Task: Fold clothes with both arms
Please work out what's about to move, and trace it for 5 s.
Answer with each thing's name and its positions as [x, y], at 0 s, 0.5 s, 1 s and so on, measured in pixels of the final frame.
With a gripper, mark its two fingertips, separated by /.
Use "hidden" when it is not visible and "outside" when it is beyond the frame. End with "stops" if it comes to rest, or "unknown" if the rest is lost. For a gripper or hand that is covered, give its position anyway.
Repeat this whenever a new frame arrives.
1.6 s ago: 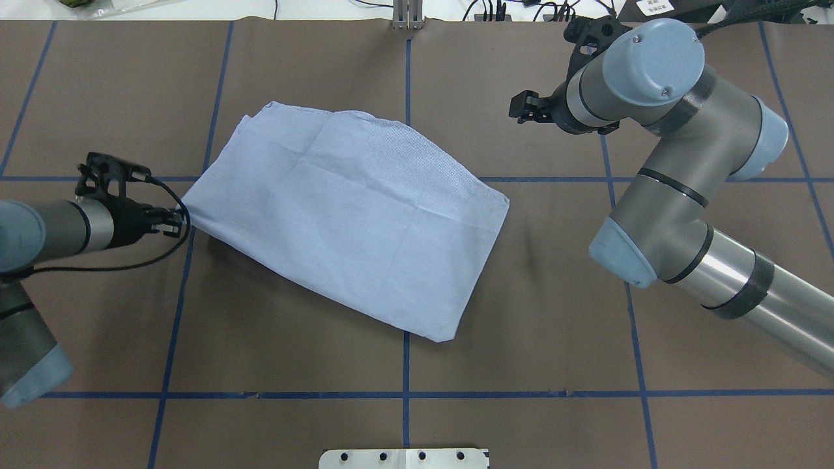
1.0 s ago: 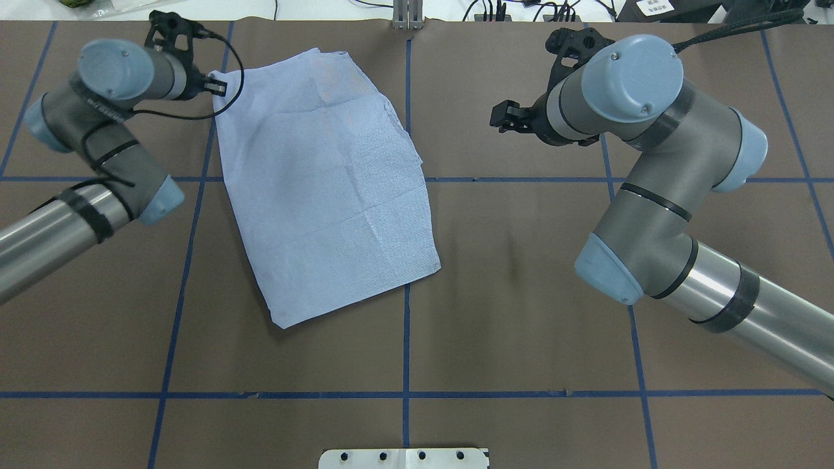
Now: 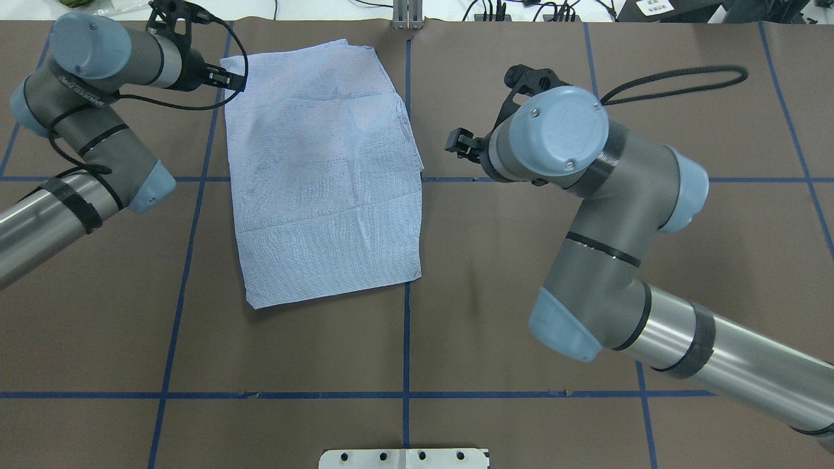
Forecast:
robot's left gripper: [211, 75]/[243, 86] [191, 86]/[231, 99] [187, 90]/[228, 103] [185, 91]/[226, 105] [185, 92]/[226, 106] [186, 93]/[226, 106] [186, 92]/[226, 106] [185, 93]/[226, 106] [179, 150]/[218, 159] [204, 233]/[244, 233] [230, 265]/[267, 261]
robot's right gripper: [454, 159]/[503, 180] [391, 203]/[432, 232] [372, 236]/[409, 266] [367, 246]/[402, 276] [366, 246]/[397, 273] [368, 251]/[391, 271] [371, 255]/[382, 265] [374, 259]/[376, 260] stops

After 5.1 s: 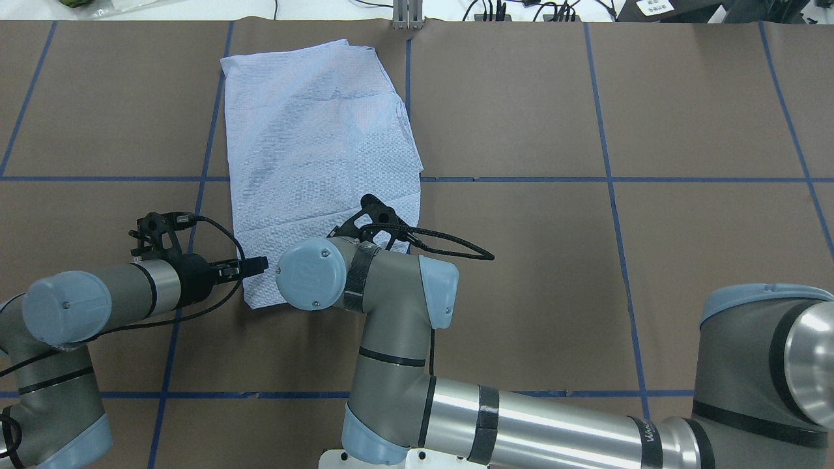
light blue striped shirt: [321, 175] [321, 175] [321, 175] [321, 175] [331, 188] [379, 252] [400, 297] [398, 300] [393, 276] [392, 254] [390, 253]
robot's left gripper: [233, 267]/[268, 263] [245, 280]/[276, 277] [251, 290]/[281, 287] [270, 288]/[271, 288] [297, 296]/[298, 296] [342, 347]/[342, 347] [349, 398]/[350, 398] [341, 407]/[342, 407] [331, 356]/[332, 356] [330, 270]/[330, 270] [305, 212]/[306, 212]
robot's right gripper: [370, 254]/[372, 256] [371, 254]/[373, 255] [373, 253]/[375, 255] [374, 253]/[376, 254] [414, 262]/[416, 264] [459, 322]/[461, 324] [489, 373]/[492, 374] [480, 343]/[482, 344] [467, 274]/[470, 275] [440, 219]/[442, 220] [414, 190]/[417, 191]

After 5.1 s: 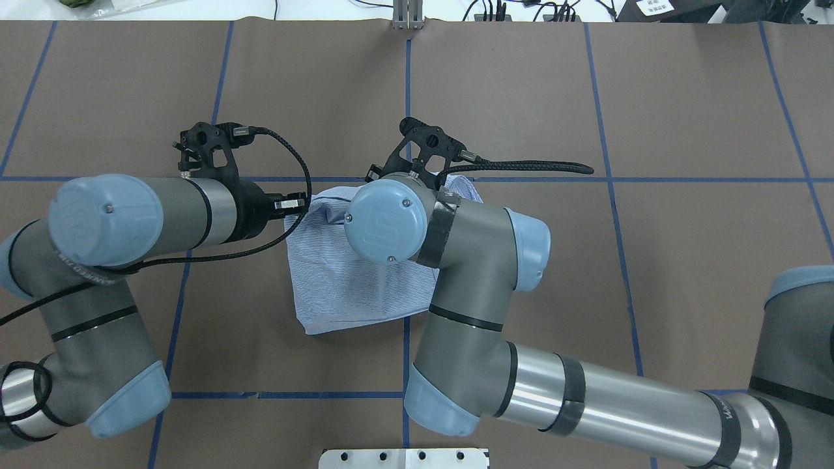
robot's left gripper: [303, 206]/[303, 206] [304, 199]/[305, 199] [302, 198]/[303, 198] [270, 176]/[306, 181] [257, 178]/[303, 185] [268, 197]/[315, 201] [285, 223]/[333, 226] [283, 195]/[329, 197] [257, 144]/[304, 147] [268, 136]/[316, 141] [249, 132]/[298, 142]
robot's right gripper: [412, 187]/[414, 188] [408, 180]/[410, 181] [406, 178]/[414, 181] [374, 172]/[413, 187] [370, 178]/[418, 190] [416, 134]/[466, 142] [451, 120]/[502, 126] [454, 120]/[504, 126] [453, 123]/[504, 129] [455, 152]/[505, 159] [444, 217]/[494, 229]

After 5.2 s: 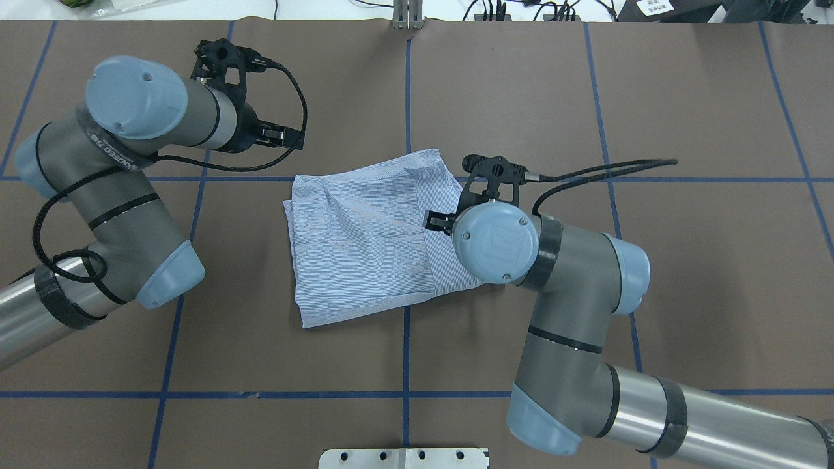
robot's left gripper: [247, 133]/[296, 143] [243, 137]/[291, 147] [238, 140]/[286, 150] [238, 142]/[287, 151] [237, 145]/[285, 154] [153, 177]/[202, 197] outside/[35, 190] outside outside outside outside
robot's right gripper: [443, 239]/[492, 251] [445, 261]/[494, 272] [446, 267]/[492, 276] [441, 260]/[489, 269] [466, 232]/[521, 240] [548, 163]/[605, 163] [724, 129]/[780, 119] outside outside outside outside

